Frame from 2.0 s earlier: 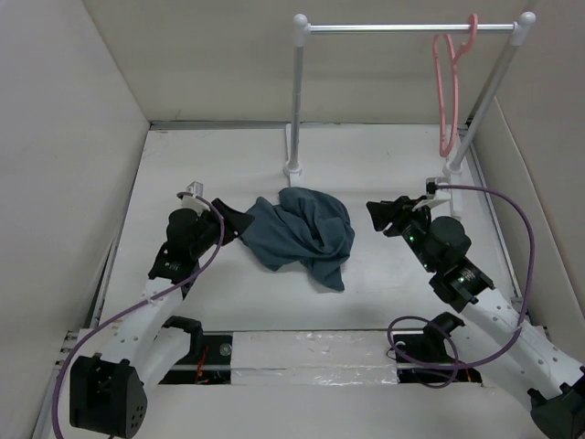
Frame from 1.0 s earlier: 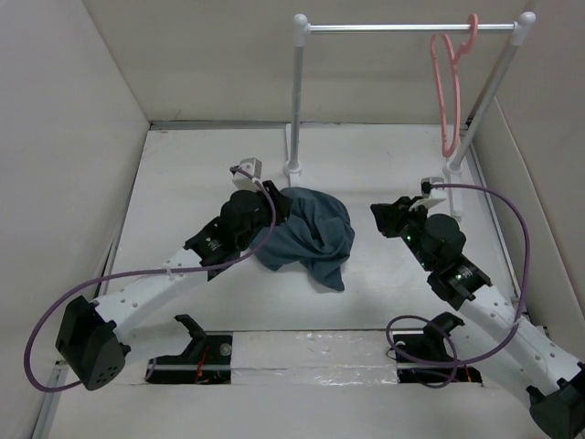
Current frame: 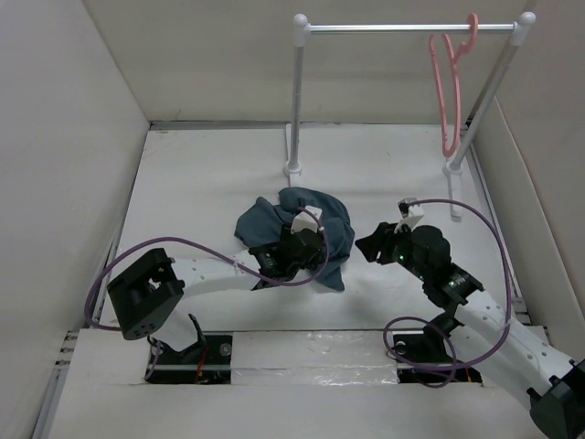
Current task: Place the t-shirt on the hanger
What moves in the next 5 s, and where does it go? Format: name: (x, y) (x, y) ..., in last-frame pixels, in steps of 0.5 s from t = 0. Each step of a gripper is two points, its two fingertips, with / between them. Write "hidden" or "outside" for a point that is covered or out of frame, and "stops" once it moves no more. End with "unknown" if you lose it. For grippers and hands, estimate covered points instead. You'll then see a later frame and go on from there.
dark teal t-shirt: (301, 232) (301, 232) (300, 231) (296, 231) (293, 228) (292, 228) (292, 227) (291, 219) (289, 216) (283, 227) (288, 221)
robot's left gripper: (298, 246)/(311, 250) (298, 243)/(298, 243) (255, 223)/(255, 223) (263, 204)/(263, 204) (226, 171)/(226, 171) (294, 272)/(311, 279) (304, 269)/(312, 272) (298, 252)/(298, 252) (250, 221)/(250, 221) (265, 231)/(265, 231) (312, 238)/(317, 239)
robot's right gripper: (355, 240)/(367, 238) (346, 246)/(365, 243) (335, 256)/(349, 253) (320, 231)/(320, 231) (302, 224)/(302, 224) (356, 237)/(364, 237) (342, 246)/(348, 247) (340, 220)/(340, 220) (324, 154)/(324, 154) (256, 139)/(256, 139) (332, 135)/(332, 135)

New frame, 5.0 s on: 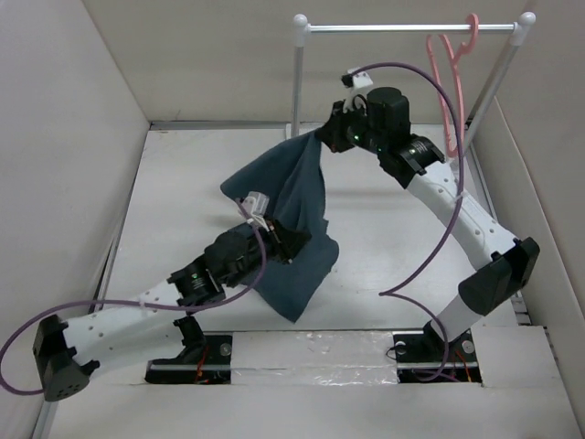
dark teal t-shirt: (288, 220) (296, 229) (303, 238) (293, 243) (282, 249) (280, 252) stops
robot's left gripper: (308, 234)/(309, 234) (295, 231)/(309, 231) (242, 243)/(263, 237) (251, 249)/(251, 249) (222, 227)/(222, 227) (221, 207)/(232, 201) (318, 219)/(322, 220) (335, 214)/(344, 218) (334, 214)/(341, 217) (329, 213)/(334, 216) (328, 213)/(328, 213)
robot's right gripper: (318, 130)/(318, 130) (357, 176)/(364, 176) (341, 255)/(356, 253) (339, 271)/(349, 271) (316, 289)/(316, 289) (328, 262)/(332, 260) (368, 197)/(368, 197) (400, 192)/(400, 192) (411, 195)/(413, 195) (408, 198)/(409, 197) (407, 198)/(408, 198)

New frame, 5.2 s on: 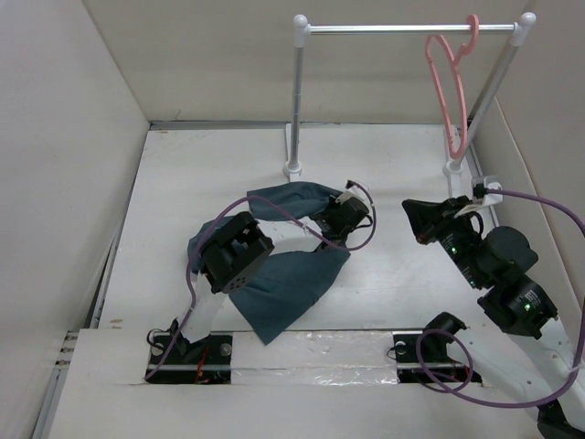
pink plastic hanger: (451, 87) (451, 86) (451, 86) (451, 86) (452, 88) (452, 89) (451, 87) (454, 88) (456, 81) (459, 78) (432, 112)
robot's right gripper: (403, 198)/(404, 198) (395, 201)/(397, 200) (396, 201)/(398, 200) (394, 201)/(396, 200) (399, 180)/(399, 180) (451, 110)/(477, 120) (451, 92)/(474, 99) (457, 86)/(467, 89) (456, 93)/(458, 94) (467, 80)/(469, 81) (434, 130)/(436, 131)

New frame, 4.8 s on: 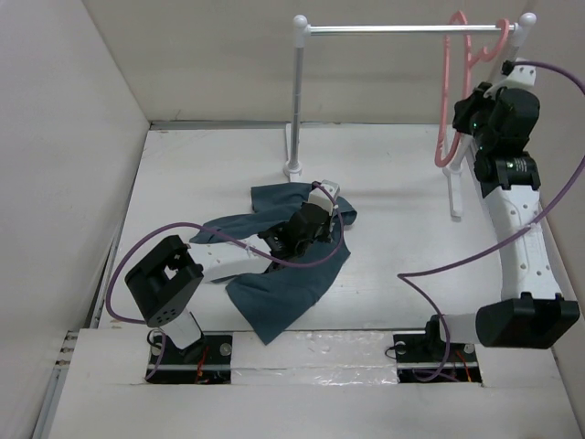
dark teal t-shirt: (279, 253) (278, 253) (276, 251) (276, 250) (272, 247) (275, 231) (277, 226) (281, 220) (278, 207) (290, 187) (301, 182)
pink plastic hanger: (460, 84) (399, 153) (373, 225) (364, 243) (345, 235) (347, 221) (349, 214) (333, 198) (293, 172) (306, 151) (313, 143)
robot's left gripper: (330, 219)/(330, 219) (324, 211)/(324, 211) (307, 182)/(307, 182) (309, 180)/(309, 180) (314, 180)/(314, 180) (288, 168)/(288, 168) (287, 157)/(287, 157) (308, 173)/(308, 173) (341, 196)/(341, 196) (320, 201)/(320, 201) (325, 215)/(325, 215)
robot's right gripper: (459, 101)/(460, 102) (401, 174)/(402, 174) (385, 242)/(387, 241) (381, 254)/(382, 253) (355, 248)/(356, 248) (359, 228)/(361, 228) (378, 230)/(380, 230) (350, 209)/(351, 209) (305, 203)/(306, 202) (332, 179)/(333, 178) (335, 178)/(337, 178)

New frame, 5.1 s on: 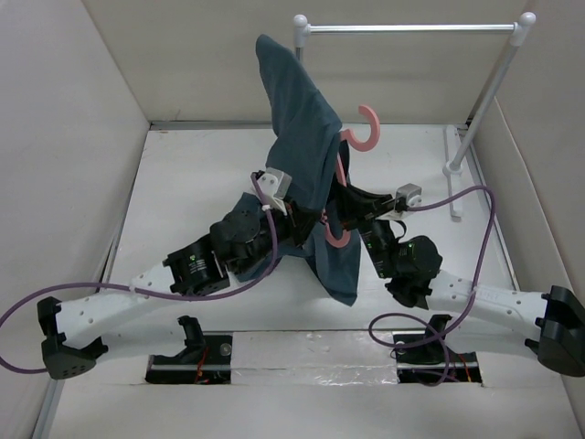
dark teal t-shirt: (303, 181) (313, 171) (319, 165) (312, 175) (307, 182) (299, 187) (291, 196) stops
pink plastic hanger: (314, 141) (333, 127) (345, 126) (329, 150) (322, 157) (308, 163) (284, 170) (280, 172) (280, 171) (279, 168) (282, 166)
robot's left gripper: (319, 213)/(319, 213) (305, 219)/(305, 219) (300, 205)/(311, 209) (304, 134)/(325, 133) (316, 127)/(337, 126) (321, 134)/(329, 132) (293, 151)/(295, 150) (287, 155)/(289, 154) (288, 155)/(289, 154) (291, 149)/(292, 149) (292, 148)/(293, 147)
robot's right gripper: (338, 177)/(340, 177) (334, 170)/(336, 169) (362, 168)/(364, 168) (346, 187)/(348, 187) (336, 192)/(338, 191) (326, 193)/(327, 192) (309, 209)/(325, 200) (319, 235)/(322, 233) (311, 246)/(316, 243) (315, 247)/(315, 247) (326, 251)/(327, 250)

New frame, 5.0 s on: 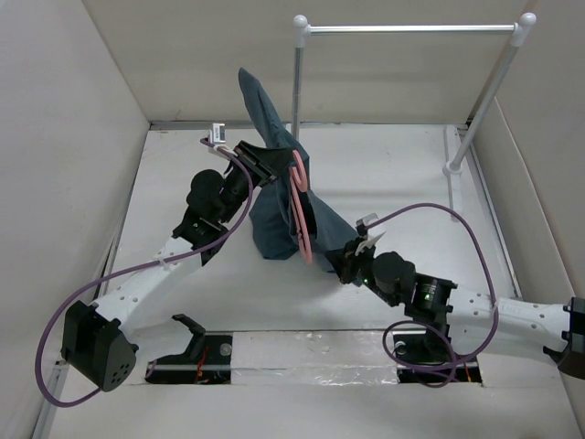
dark teal t-shirt: (290, 196) (288, 194) (286, 193) (286, 196) (281, 189) (283, 217) (284, 235) (284, 240) stops
pink plastic hanger: (282, 166) (282, 166) (279, 164) (279, 154) (276, 149) (281, 179) (277, 212) (279, 218) stops
robot's left gripper: (292, 148)/(293, 147) (292, 148)/(293, 147) (289, 146)/(290, 145) (286, 131)/(287, 130) (282, 121)/(284, 120) (291, 164)/(292, 163) (284, 203)/(285, 202) (286, 203)/(287, 202) (288, 206)/(289, 205) (288, 206)/(289, 205) (289, 200)/(290, 199)
robot's right gripper: (326, 251)/(327, 250) (313, 256)/(330, 248) (320, 252)/(320, 252) (312, 291)/(312, 291) (318, 277)/(318, 277) (300, 259)/(300, 259) (299, 271)/(309, 263) (283, 264)/(284, 264) (284, 255)/(288, 253) (288, 252)/(290, 251) (293, 250)/(295, 249)

